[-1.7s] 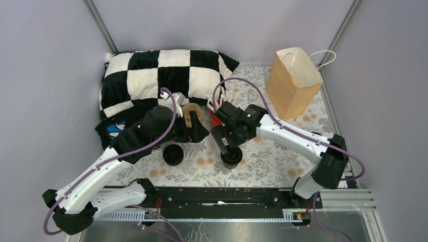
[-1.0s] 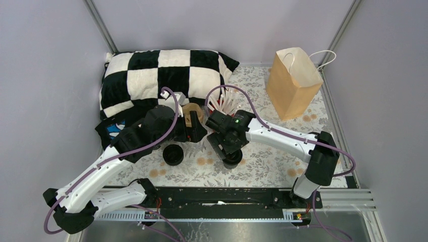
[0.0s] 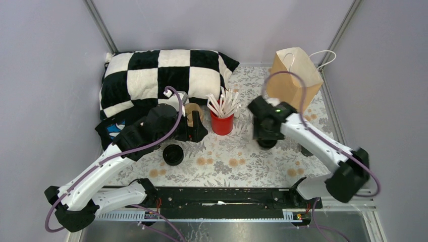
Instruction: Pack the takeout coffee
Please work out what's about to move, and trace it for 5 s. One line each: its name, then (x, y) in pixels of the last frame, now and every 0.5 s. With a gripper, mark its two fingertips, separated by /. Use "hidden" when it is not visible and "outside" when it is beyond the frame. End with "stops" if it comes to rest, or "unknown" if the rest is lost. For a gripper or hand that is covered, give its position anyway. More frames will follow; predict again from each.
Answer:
black lidded coffee cup: (267, 139) (276, 141) (285, 143) (291, 144) stops
robot's left gripper: (189, 129)/(207, 131) (189, 128)/(207, 132) (189, 128)/(207, 132) (189, 125)/(208, 128) (176, 124)/(187, 124) (179, 125)/(183, 126) (181, 127)/(185, 127) (183, 126)/(184, 126) (184, 124)/(184, 124) (184, 123)/(184, 123) (182, 120)/(182, 120)
robot's right gripper: (259, 138)/(276, 138) (280, 142)/(296, 148) (280, 141)/(300, 148) (269, 104)/(291, 108) (253, 103)/(272, 106) (258, 114)/(277, 115) (258, 114)/(277, 116) (257, 115)/(276, 116) (256, 115)/(275, 116) (255, 117)/(273, 119) (254, 117)/(272, 119)

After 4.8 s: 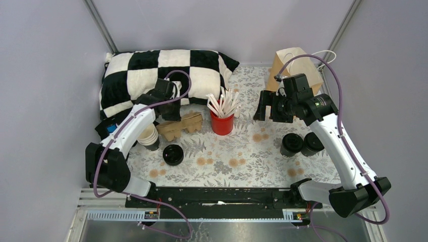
stack of black lids: (173, 154) (171, 158) (169, 162) stops
robot's left gripper: (180, 120)/(180, 120) (184, 116)/(184, 116) (184, 118)/(196, 119) (193, 117)/(196, 117) (191, 114)/(192, 114) (191, 113)/(197, 114) (195, 115)/(203, 115) (198, 117)/(203, 117) (199, 117)/(201, 117) (193, 109)/(195, 110) (191, 111)/(192, 111)

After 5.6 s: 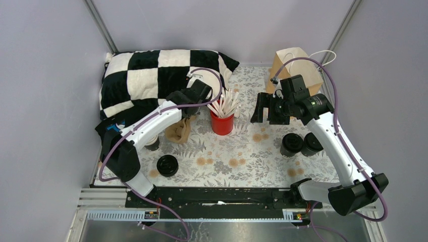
cardboard cup carrier: (181, 122) (176, 119) (173, 112) (170, 94) (177, 80) (189, 80) (191, 75) (247, 45) (292, 35) (329, 41) (366, 47)
cardboard cup carrier: (181, 125) (178, 126) (178, 131) stops
robot's left gripper: (187, 109)/(189, 109) (183, 110)/(184, 111) (184, 108)/(185, 108) (181, 76)/(182, 76) (171, 66)/(171, 65) (177, 66)/(177, 64) (178, 64)/(178, 62) (179, 71)/(180, 50) (249, 79)/(266, 75) (278, 72)/(297, 75) (283, 66)/(292, 66)
robot's right gripper: (252, 120)/(269, 122) (251, 120)/(269, 122) (251, 122)/(268, 123) (249, 117)/(267, 118) (207, 112)/(217, 98) (204, 103)/(209, 92) (208, 95)/(209, 94) (242, 67)/(242, 67) (354, 55)/(354, 55) (378, 70)/(378, 70) (378, 77)/(378, 77)

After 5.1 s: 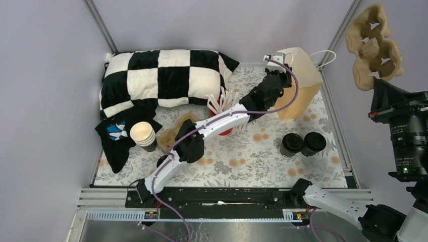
brown paper bag: (294, 84) (292, 83) (269, 102) (269, 114) (236, 140) (232, 142) stops
cardboard cup carrier: (374, 48) (368, 48) (350, 48) (327, 54) (265, 76) (261, 101) (248, 120) (234, 132) (225, 134) stops
robot's left gripper: (285, 66)/(289, 66) (278, 64)/(278, 64) (277, 73)/(277, 73) (267, 90)/(267, 90) (229, 104)/(229, 104) (203, 104)/(216, 100) (197, 126)/(207, 124) (201, 129)/(202, 129) stops
robot's right gripper: (377, 77)/(377, 77) (370, 77)/(370, 77) (356, 77)/(356, 77) (329, 78)/(329, 78) (283, 87)/(283, 87) (285, 110)/(285, 110) (261, 128)/(261, 128) (249, 128)/(249, 128) (234, 130)/(234, 130) (241, 124)/(241, 124) (238, 125)/(238, 125)

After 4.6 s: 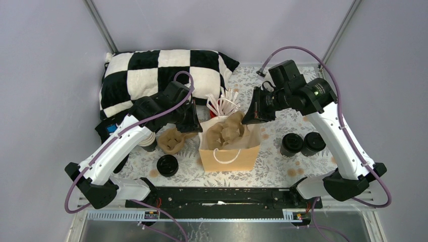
cardboard cup carrier: (225, 132) (223, 134) (225, 137) (227, 141) (230, 145) (230, 141) stops
robot's left gripper: (202, 130)/(202, 130) (202, 130)/(202, 130) (202, 130)/(202, 130) (201, 130)/(204, 129) (207, 132)/(207, 132) (204, 131)/(204, 131) (195, 131)/(203, 130) stops
robot's right gripper: (243, 122)/(243, 122) (237, 125)/(237, 125) (239, 120)/(252, 123) (259, 123)/(279, 123) (260, 131)/(262, 130) (260, 129)/(265, 129) (285, 125)/(308, 130) (284, 140)/(304, 147) stops

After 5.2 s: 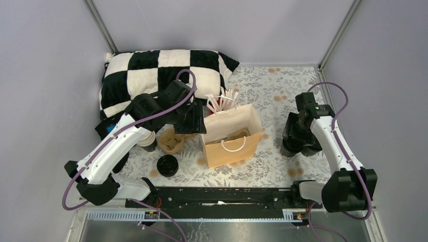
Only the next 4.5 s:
black lidded coffee cup: (291, 146) (284, 113) (258, 112) (245, 131) hidden hidden hidden hidden hidden (219, 141)
brown paper bag: (231, 136) (231, 136) (229, 137) (233, 140) (230, 142) (228, 144) (222, 147) (221, 148) (224, 148) (227, 146)
robot's left gripper: (193, 132)/(205, 131) (198, 130)/(202, 130) (201, 122)/(201, 122) (207, 122)/(207, 122) (204, 125)/(204, 125) (200, 128)/(200, 128) (198, 128)/(198, 128) (194, 130)/(198, 130) (198, 136)/(198, 136) (206, 125)/(206, 125)
robot's right gripper: (287, 139)/(302, 144) (284, 109)/(300, 111) (264, 117)/(274, 105) (254, 134)/(261, 120) (237, 149)/(242, 129) (231, 155)/(233, 136) (217, 167)/(218, 148) (214, 163)/(216, 145) (215, 162)/(219, 144) (226, 156)/(231, 138)

